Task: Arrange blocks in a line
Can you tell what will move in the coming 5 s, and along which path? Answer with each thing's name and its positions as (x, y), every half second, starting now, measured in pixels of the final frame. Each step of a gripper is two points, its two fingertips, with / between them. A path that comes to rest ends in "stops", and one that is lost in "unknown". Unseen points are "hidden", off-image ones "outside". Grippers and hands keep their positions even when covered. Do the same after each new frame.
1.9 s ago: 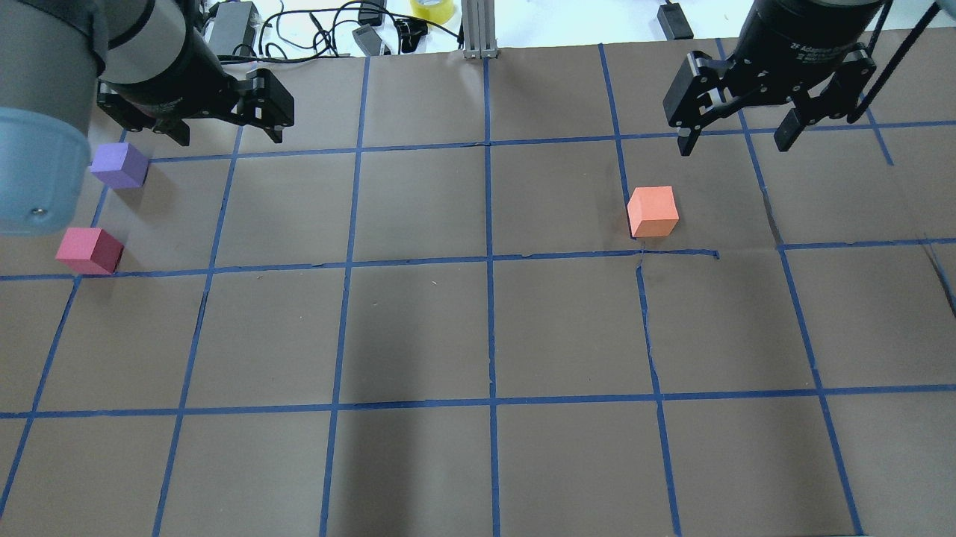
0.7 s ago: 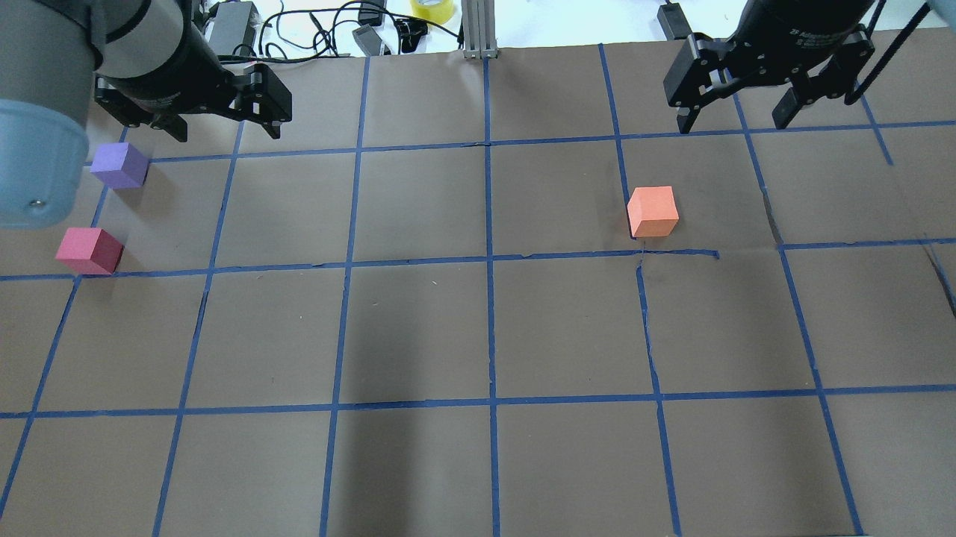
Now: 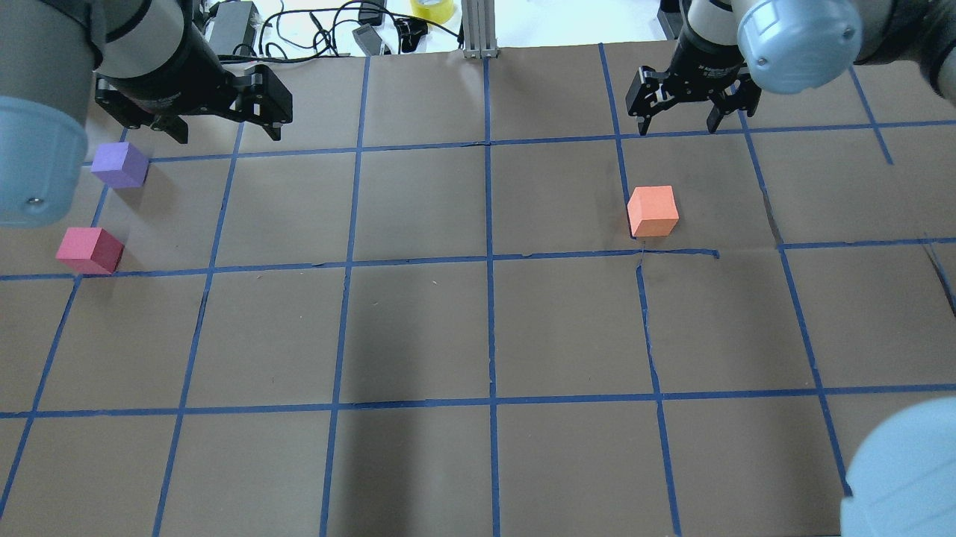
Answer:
orange block: (653, 212) (653, 212) (653, 212) (653, 212) (646, 210) (607, 201) (553, 199) (476, 216) (472, 225) stops
robot's right gripper: (647, 131)/(710, 129) (653, 166)/(708, 166) (627, 187)/(679, 184) (625, 206)/(675, 201) (636, 211)/(673, 206) (624, 204)/(654, 201) (537, 189)/(568, 192) (465, 212)/(494, 216) (459, 220)/(488, 222) stops

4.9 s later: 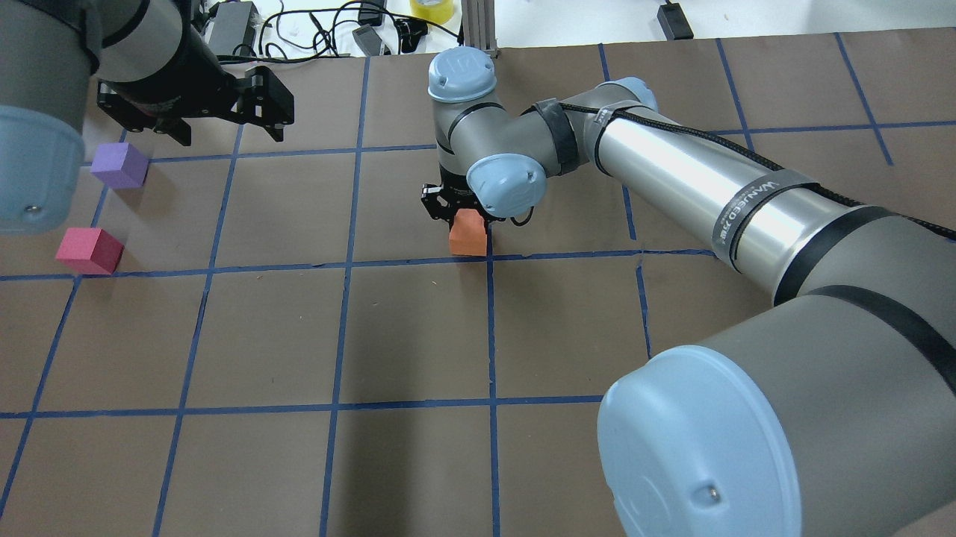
orange block: (469, 231) (469, 231) (469, 231) (469, 231) (469, 231) (469, 231) (469, 231) (469, 231) (470, 232) (472, 233) (465, 212)
robot's left gripper: (194, 139)/(278, 134) (197, 139)/(281, 135) (199, 139)/(282, 135) (222, 147)/(304, 145) (267, 152)/(341, 149) (366, 179)/(429, 174) (424, 193)/(480, 188) (437, 212)/(489, 211) (440, 225)/(489, 225) (454, 235)/(493, 233) (454, 217)/(483, 216)
robot's right gripper: (457, 228)/(487, 229) (452, 224)/(494, 224) (457, 191)/(511, 191) (572, 156)/(637, 154) (642, 189)/(722, 180) (662, 189)/(745, 178) (666, 186)/(749, 174) (668, 177)/(752, 166) (676, 163)/(761, 155) (676, 151)/(760, 143) (677, 149)/(761, 141)

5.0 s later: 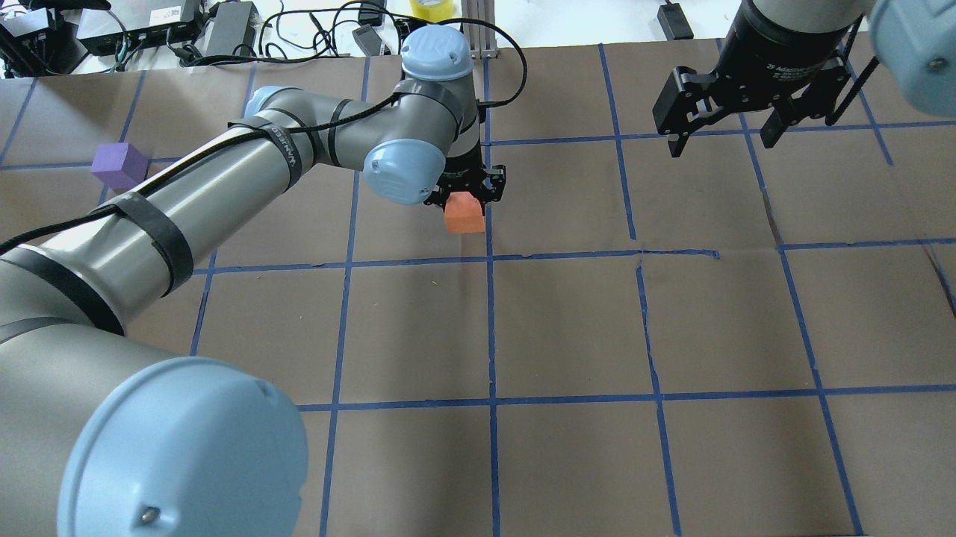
orange block: (465, 210) (380, 180) (282, 161) (183, 159) (146, 161) (117, 177) (94, 197) (99, 207) (102, 214) stops
robot's left gripper: (449, 213)/(478, 211) (365, 180)/(394, 173) (259, 167)/(289, 160) (169, 163)/(200, 160) (136, 156)/(165, 159) (112, 180)/(139, 183) (80, 198)/(106, 199) (82, 209)/(107, 209) (95, 220)/(120, 220) (95, 219)/(120, 220) (82, 210)/(125, 212)

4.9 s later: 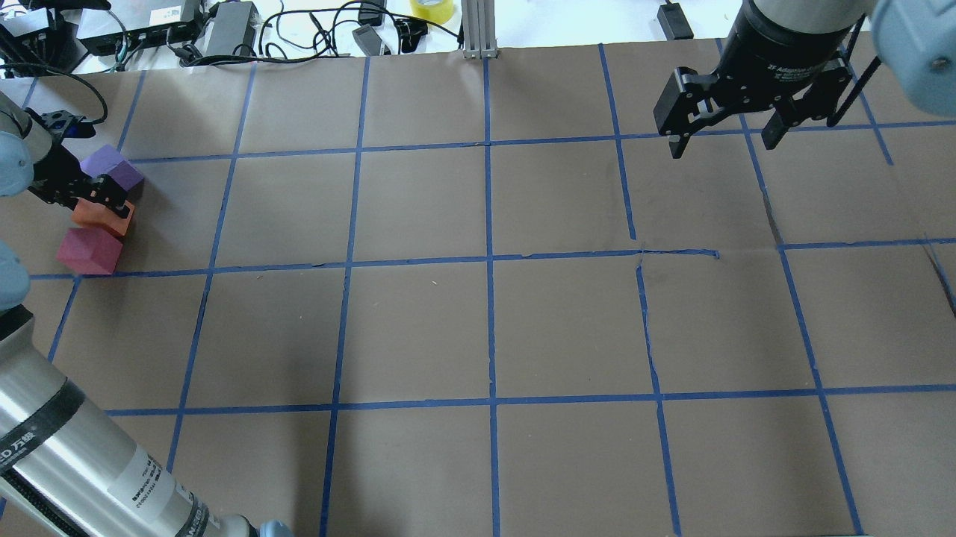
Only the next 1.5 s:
robot's left gripper: (89, 213)/(124, 214) (78, 190)/(125, 194) (41, 177)/(98, 182) (49, 162)/(121, 161)

